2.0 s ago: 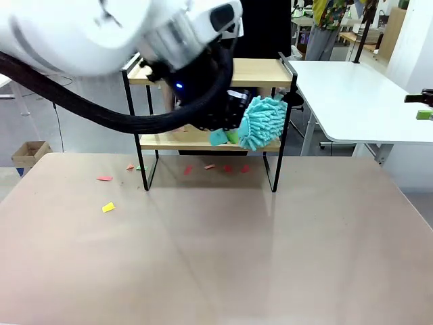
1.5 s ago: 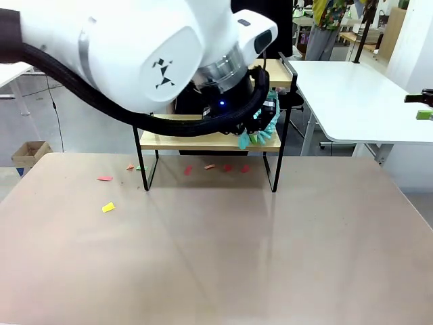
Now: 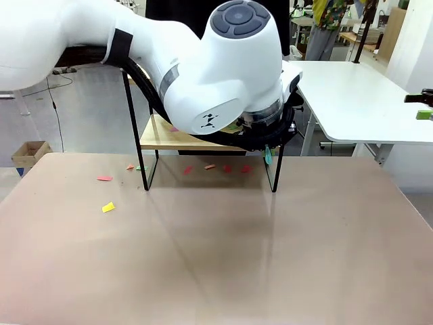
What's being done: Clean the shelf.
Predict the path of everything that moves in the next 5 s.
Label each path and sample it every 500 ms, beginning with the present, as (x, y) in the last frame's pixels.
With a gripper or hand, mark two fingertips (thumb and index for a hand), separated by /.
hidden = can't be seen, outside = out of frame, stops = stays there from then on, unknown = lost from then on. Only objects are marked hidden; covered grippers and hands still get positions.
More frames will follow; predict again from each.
turquoise microfiber duster: (260, 125) (247, 125) (233, 126) (196, 124) (153, 120) (152, 118) (176, 113) (169, 128) (152, 147) (126, 169) (58, 185)
pink paper scrap: (177, 129) hidden hidden hidden (96, 181) (92, 183) (91, 183) (91, 183) (91, 183) (91, 183) hidden
yellow paper scrap: (230, 130) hidden hidden hidden (127, 183) (127, 183) (127, 183) hidden hidden hidden (127, 183)
green paper scrap: (232, 126) hidden hidden hidden (127, 175) (127, 175) (127, 175) hidden hidden hidden (127, 175)
orange paper scrap: hidden hidden (204, 127) (181, 146) (153, 169) (147, 174) (147, 174) hidden hidden hidden (147, 174)
left gripper: (269, 145)/(264, 145) (254, 146)/(248, 146) (239, 147)/(233, 147) (196, 144)/(191, 144) (148, 141)/(142, 140) (145, 141)/(139, 139) (163, 136)/(158, 133) (134, 142)/(131, 138) (92, 152)/(92, 147) (45, 160)/(47, 155) outside

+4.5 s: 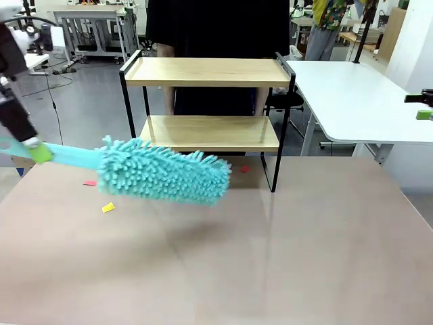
turquoise microfiber duster: (126, 169) (58, 185) (50, 186) (48, 187) (49, 187) (49, 187) (49, 187) (58, 187) (104, 188) (149, 190) (189, 191)
left gripper: (45, 160)/(47, 155) outside outside outside outside outside outside outside outside outside (151, 211)/(150, 205)
hand on the right: outside outside outside outside (232, 142)/(235, 152) (211, 148)/(215, 159) (207, 149)/(210, 160) (207, 149)/(210, 160) outside outside outside

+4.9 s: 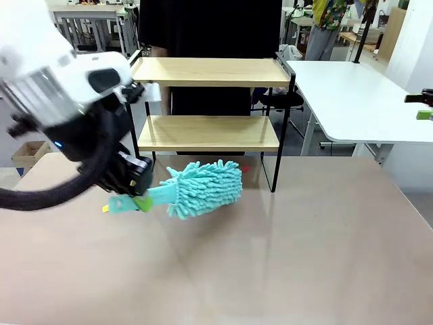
turquoise microfiber duster: (186, 191) (198, 193) (219, 188) (240, 182) (245, 181) (246, 177) (249, 173) (254, 175) (256, 177) (239, 174) (211, 173)
left gripper: (148, 210)/(147, 204) (165, 215)/(163, 208) (191, 209)/(188, 203) (222, 204)/(217, 200) (237, 210)/(232, 207) (247, 204)/(241, 203) (255, 199)/(249, 199) (261, 204)/(256, 204) (265, 209)/(259, 209) (246, 205)/(240, 205) (215, 205)/(209, 205)

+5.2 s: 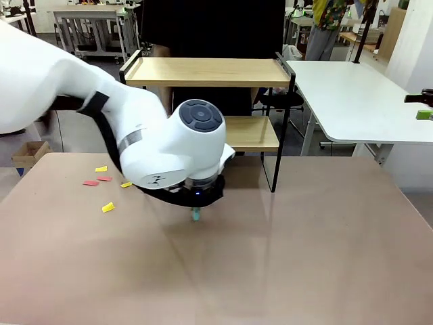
turquoise microfiber duster: (196, 173) (181, 173) (165, 173) (169, 174) (181, 176) (177, 181) (161, 188) (98, 197) (66, 169) (62, 167) (61, 167)
left gripper: (199, 205)/(194, 205) (180, 205)/(174, 205) (160, 205)/(155, 204) (161, 204)/(155, 203) (168, 202)/(163, 200) (142, 203)/(140, 199) (104, 206)/(105, 200) (35, 213)/(37, 207) outside outside outside

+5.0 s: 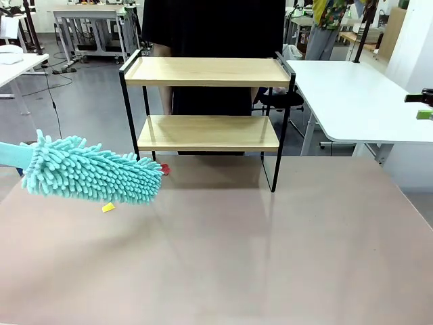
turquoise microfiber duster: (61, 167) (61, 167) (75, 160) (128, 137) (152, 136) (172, 134) (204, 133) (235, 139) (230, 141) (246, 148) (236, 146)
left gripper: outside outside outside (39, 141)/(41, 134) (67, 146)/(69, 139) (88, 148)/(91, 142) (117, 150)/(120, 144) (143, 159)/(145, 153) (140, 159)/(142, 153) (156, 163)/(159, 157) (148, 161)/(151, 156)
right gripper: (417, 115)/(405, 99) (418, 113)/(405, 97) (422, 100)/(400, 85) (407, 77)/(377, 67) (377, 101)/(357, 89) (356, 113)/(342, 100) (334, 121)/(323, 107) (320, 127)/(312, 111) (319, 127)/(311, 112) (320, 135)/(310, 118) (332, 121)/(325, 108)

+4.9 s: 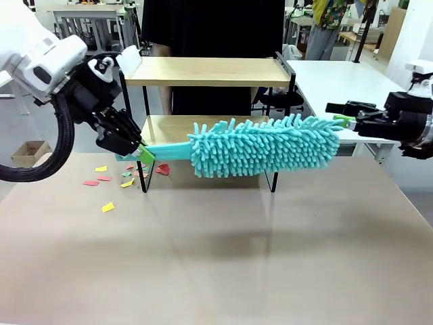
turquoise microfiber duster: (238, 147) (227, 140) (227, 141) stops
left gripper: (151, 162)/(154, 156) (137, 158)/(140, 152) (138, 159)/(141, 153) (139, 160)/(141, 154) (139, 160)/(141, 154) (139, 160)/(141, 154) (139, 160)/(141, 154) (139, 160)/(141, 154) (127, 155)/(133, 145) (73, 140)/(91, 126) (9, 124)/(39, 112)
right gripper: (334, 121)/(326, 108) (325, 125)/(319, 111) (317, 135)/(313, 119) (309, 146)/(308, 128) (304, 145)/(304, 128) (299, 144)/(301, 127) (295, 143)/(296, 130) (290, 141)/(291, 134) (288, 141)/(289, 136) stops

